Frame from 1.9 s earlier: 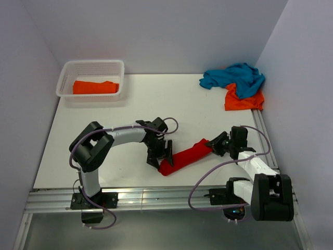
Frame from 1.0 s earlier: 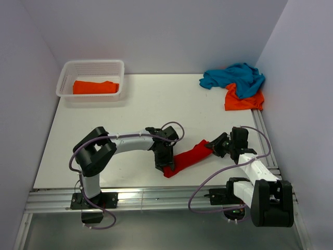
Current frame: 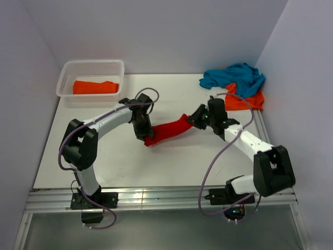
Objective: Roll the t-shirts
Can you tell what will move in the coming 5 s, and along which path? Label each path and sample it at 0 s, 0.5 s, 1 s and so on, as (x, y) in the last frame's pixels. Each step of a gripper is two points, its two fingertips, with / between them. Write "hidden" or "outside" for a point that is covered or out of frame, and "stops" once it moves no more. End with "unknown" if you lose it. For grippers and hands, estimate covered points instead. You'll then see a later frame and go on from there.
rolled red t-shirt: (168, 130) (132, 84) (118, 83) (121, 84) (153, 86) (160, 85) (145, 84) (148, 87) (150, 88) (149, 91) (149, 92)
white plastic basket: (92, 80) (92, 80) (92, 80) (92, 80) (125, 89) (145, 95) (149, 96) stops
rolled orange t-shirt: (95, 87) (95, 87) (95, 87) (96, 87) (126, 97) (145, 103) (149, 105) stops
robot's left gripper: (146, 141)/(151, 139) (112, 96)/(116, 94) (101, 88)/(104, 86) (109, 91)/(113, 89) (142, 98)/(145, 96) (136, 90)/(139, 88) (127, 88)/(130, 87) (132, 87)/(135, 87) (132, 91)/(135, 91) (131, 93)/(134, 93) (130, 93)/(137, 93)
robot's right gripper: (186, 120)/(188, 122) (148, 74)/(149, 75) (132, 79)/(133, 80) (133, 80)/(134, 81) (161, 71)/(162, 73) (170, 73)/(172, 75) (160, 83)/(161, 84) (165, 85)/(166, 87) (166, 87)/(167, 88) (166, 90)/(167, 92) (162, 81)/(168, 92)

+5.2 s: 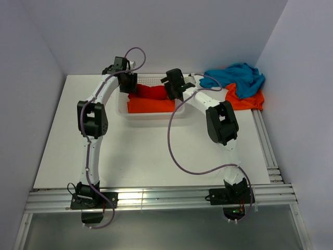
rolled red t-shirt: (150, 92) (150, 93) (152, 93) (153, 93) (152, 93) (152, 93) (152, 93) (152, 92) (151, 92) (149, 90) (143, 87)
white plastic basket: (150, 96) (151, 96) (153, 96) (153, 96) (152, 96) (151, 96) (151, 96) (151, 96) (151, 96) (148, 94) (143, 90)
rolled orange t-shirt: (151, 105) (152, 106) (153, 106) (153, 106) (153, 106) (152, 106) (152, 106) (152, 106) (151, 106) (149, 104) (144, 100)
robot's left gripper: (131, 93)/(137, 93) (128, 88)/(136, 88) (130, 86)/(136, 85) (129, 91)/(134, 90) (127, 89)/(132, 88) (136, 84)/(138, 84) (140, 88)/(141, 88) (134, 93)/(135, 93) (133, 88)/(138, 86) (115, 83)/(127, 79) (116, 101)/(123, 99)
robot's right gripper: (163, 82)/(168, 93) (165, 85)/(171, 97) (168, 89)/(174, 98) (172, 85)/(178, 97) (186, 87)/(188, 89) (172, 90)/(172, 90) (173, 94)/(173, 94) (172, 93)/(172, 93) (170, 89)/(172, 91) (176, 77)/(185, 84) (189, 91)/(199, 97)

